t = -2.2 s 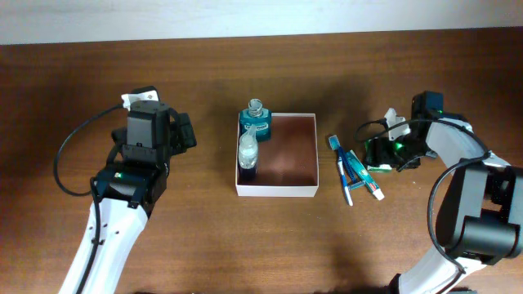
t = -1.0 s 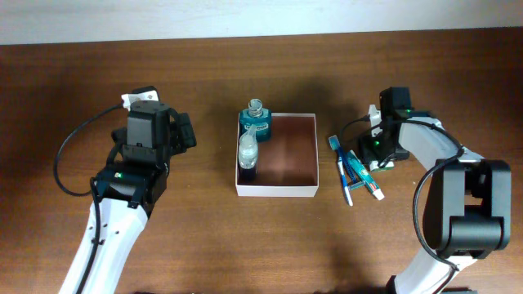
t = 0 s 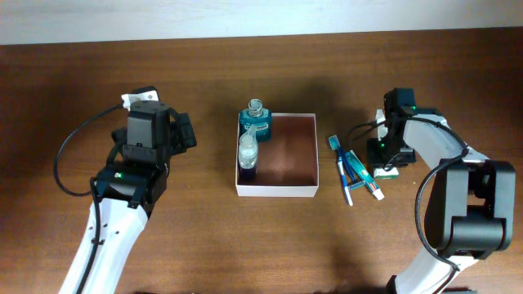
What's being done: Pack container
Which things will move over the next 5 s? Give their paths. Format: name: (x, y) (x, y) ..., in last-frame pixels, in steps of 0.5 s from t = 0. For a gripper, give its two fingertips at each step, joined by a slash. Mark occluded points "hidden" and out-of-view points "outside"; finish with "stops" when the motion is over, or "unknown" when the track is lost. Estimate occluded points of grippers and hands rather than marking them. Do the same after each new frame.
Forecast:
green and white soap packet: (386, 162) (378, 146) (337, 144) (302, 144) (291, 146) (287, 151) (290, 153) stops
robot's right gripper: (375, 164)/(386, 164) (374, 145)/(386, 145) (319, 146)/(331, 146) (294, 146)/(304, 146) (280, 146)/(290, 146) (282, 150)/(292, 150) (282, 153)/(294, 153) (279, 153)/(297, 153) (285, 141)/(304, 141) (334, 132)/(354, 133) (344, 146)/(355, 147)

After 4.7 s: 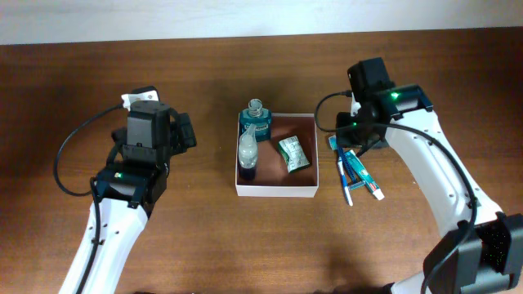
blue disposable razor: (350, 171) (350, 171) (350, 171) (350, 171) (350, 171) (352, 166) (354, 154) (328, 142) (268, 166) (264, 168) (264, 168)
robot's right gripper: (341, 139)/(358, 140) (341, 153)/(353, 153) (340, 158)/(350, 158) (341, 160)/(348, 159) (342, 161)/(344, 160) (345, 159)/(345, 159) (347, 142)/(347, 142) (317, 129)/(317, 129) (292, 134)/(294, 134) (299, 141)/(299, 141) (345, 145)/(345, 145)

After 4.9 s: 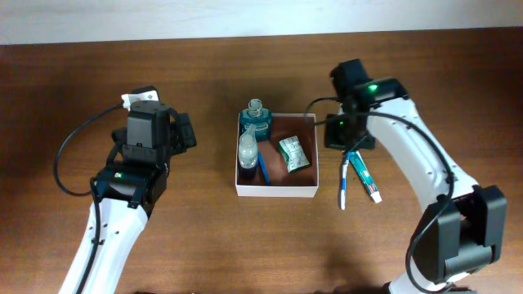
robot's right gripper: (341, 146)/(341, 146) (348, 157)/(348, 157) (347, 170)/(347, 171) (342, 172)/(350, 173) (347, 170)/(354, 172) (340, 158)/(351, 160) (332, 169)/(347, 172) (333, 170)/(344, 173) (334, 172)/(344, 174) (339, 174)/(344, 175) (343, 175)/(343, 175)

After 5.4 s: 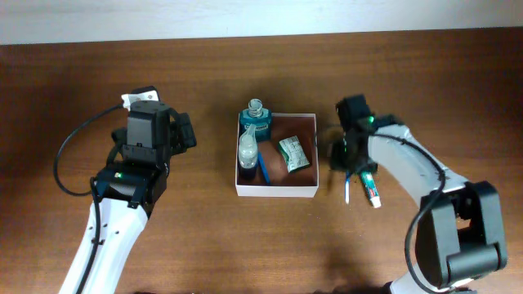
blue and white toothbrush: (347, 167) (337, 140) (311, 149) (296, 143) (295, 147) (295, 151) stops
robot's right gripper: (345, 164)/(346, 164) (333, 140)/(334, 140) (308, 147)/(308, 147) (294, 141)/(294, 141) (293, 145)/(294, 145) (294, 151)/(294, 151) (294, 153)/(295, 153) (295, 157)/(295, 157) (298, 157)/(307, 156) (349, 144)/(377, 145) (361, 160)/(389, 162)

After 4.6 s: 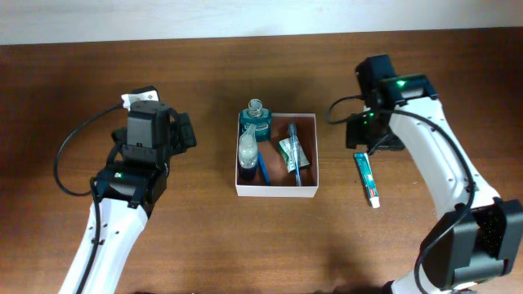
blue and white toothbrush: (295, 154) (295, 154) (295, 154) (295, 154) (295, 154) (295, 154) (295, 154) (294, 155) (284, 163) stops
small toothpaste tube: (367, 180) (367, 180) (367, 180) (365, 180) (366, 171) (368, 157) (335, 140) (298, 156) (283, 173) stops
robot's right gripper: (355, 144)/(384, 146) (359, 168)/(386, 169) (354, 190)/(380, 191) (358, 193)/(371, 193) (362, 193)/(366, 194) (366, 181)/(366, 181) (330, 141)/(331, 141) (299, 146)/(302, 146) (293, 150)/(295, 150) (320, 149)/(324, 149) (344, 141)/(383, 149)

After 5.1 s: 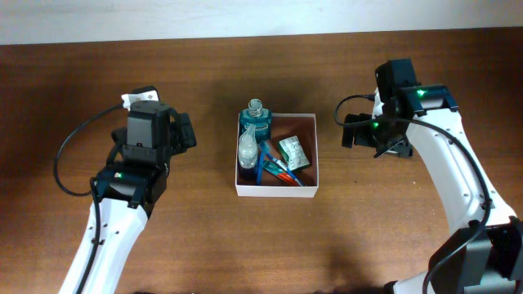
robot's right gripper: (345, 142)/(384, 149) (345, 142)/(384, 149) (353, 132)/(394, 139) (427, 129)/(483, 141) (426, 191)/(477, 200) (398, 167)/(442, 173) (383, 170)/(424, 177) (374, 175)/(416, 178) stops

